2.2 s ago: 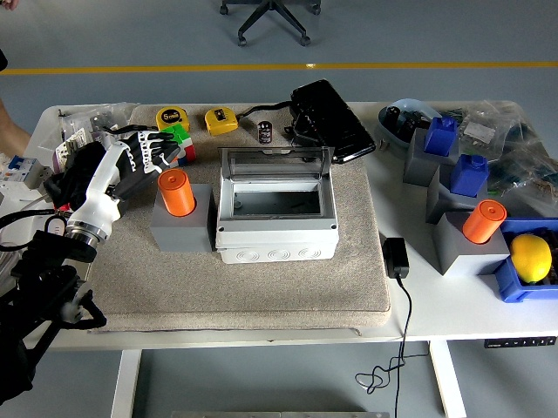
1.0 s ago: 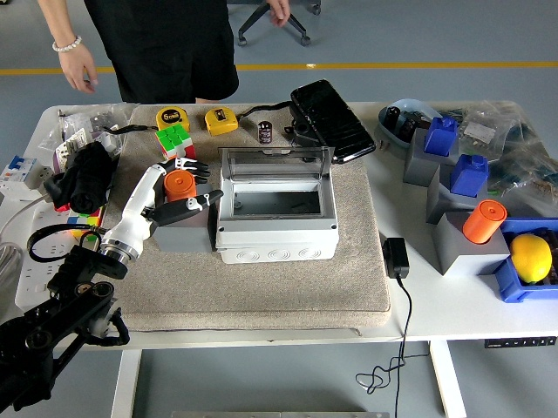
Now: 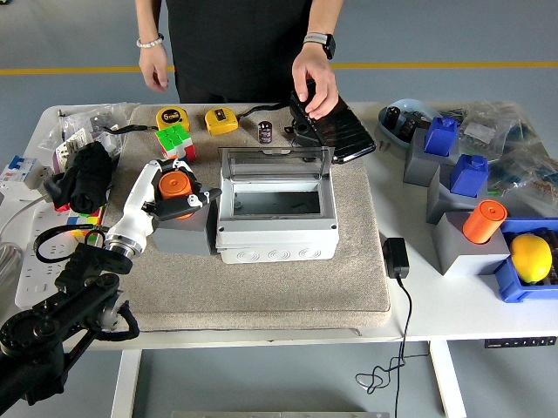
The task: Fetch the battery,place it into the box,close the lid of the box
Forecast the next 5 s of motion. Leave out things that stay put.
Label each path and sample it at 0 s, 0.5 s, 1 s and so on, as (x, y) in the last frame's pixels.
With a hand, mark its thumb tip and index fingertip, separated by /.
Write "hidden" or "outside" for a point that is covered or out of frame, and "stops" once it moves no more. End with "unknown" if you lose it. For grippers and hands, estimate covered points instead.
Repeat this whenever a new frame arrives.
orange cylindrical battery: (177, 195) (179, 194) (201, 193) (233, 191) (284, 192) (311, 194) (306, 195) (300, 198) (296, 199) hidden (283, 203)
black and white robot hand: (220, 192)/(194, 179) (223, 187)/(197, 175) (249, 197)/(225, 177) (284, 209)/(263, 178) (327, 219)/(316, 176) (351, 225)/(340, 182) (351, 223)/(331, 184) (349, 225)/(329, 186) (353, 224)/(335, 181) (360, 218)/(346, 174) (350, 210)/(331, 178)
human hand with smartwatch on the right: (303, 99)/(308, 111) (302, 114)/(315, 127) (279, 128)/(290, 148) (256, 142)/(264, 167) stops

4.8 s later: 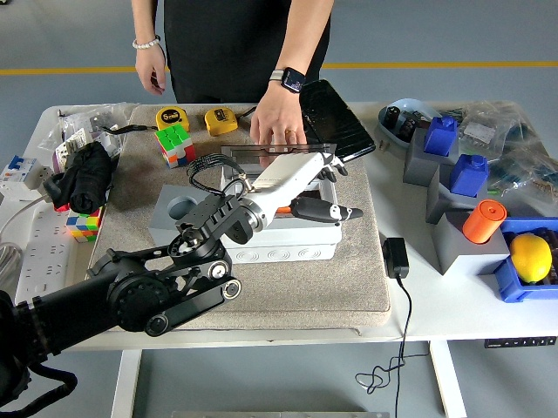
orange cylindrical battery: (283, 203) (283, 203) (285, 203) (288, 204) (306, 201) stops
black and white robot hand: (361, 212)/(345, 173) (327, 210)/(306, 183) (301, 215)/(280, 190) (300, 223)/(279, 198) (338, 225)/(313, 201) (350, 207)/(328, 183) (347, 212)/(325, 192) (336, 213)/(315, 194) (321, 210)/(301, 191) (331, 208)/(311, 189) (352, 207)/(332, 188)

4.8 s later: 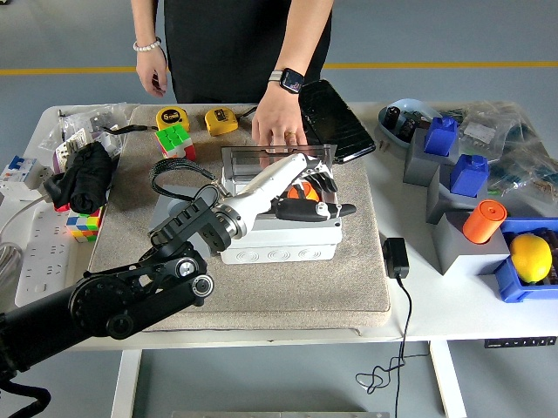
orange cylindrical battery: (303, 200) hidden (295, 210) (295, 210) (295, 210) hidden hidden (295, 210) stops
transparent hinged box lid: (278, 161) (278, 161) (278, 159) (278, 160) (278, 161) (279, 173) (280, 185) (279, 196) stops
black and white robot hand: (355, 209)/(335, 190) (347, 204)/(328, 185) (344, 192)/(325, 172) (336, 135)/(316, 109) (326, 170)/(308, 141) (331, 194)/(313, 165) (335, 214)/(316, 186) (302, 171)/(283, 147) (200, 85)/(192, 79) (98, 58)/(105, 71) (64, 53)/(75, 73)
human hand with bead bracelet on the left: (165, 89)/(162, 97) (165, 89)/(162, 97) (165, 89)/(162, 97) (165, 89)/(162, 97) (167, 89)/(164, 97) (167, 90)/(164, 98) (167, 91)/(165, 98) (167, 78)/(165, 85) (167, 58)/(165, 65) outside outside
human hand with smartwatch on the right: (256, 142)/(265, 167) (255, 142)/(265, 167) (254, 142)/(264, 167) (255, 142)/(264, 168) (256, 142)/(265, 167) (257, 140)/(265, 166) (257, 139)/(265, 165) (256, 140)/(266, 161) (193, 105)/(204, 117) (98, 50)/(108, 61) outside

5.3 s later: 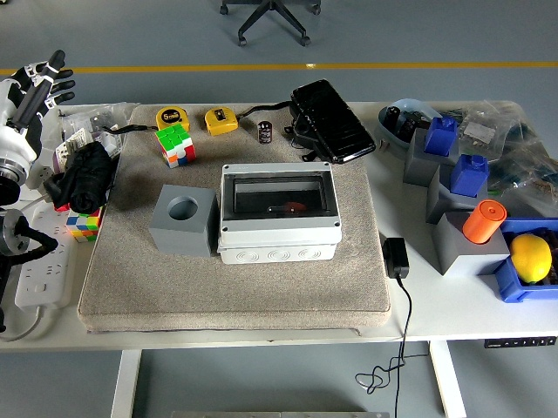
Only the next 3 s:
black and white robot hand: (60, 52)/(71, 72) (55, 46)/(67, 67) (53, 45)/(65, 66) (50, 43)/(64, 65) (46, 44)/(60, 66) (46, 48)/(60, 70) (46, 54)/(59, 75)

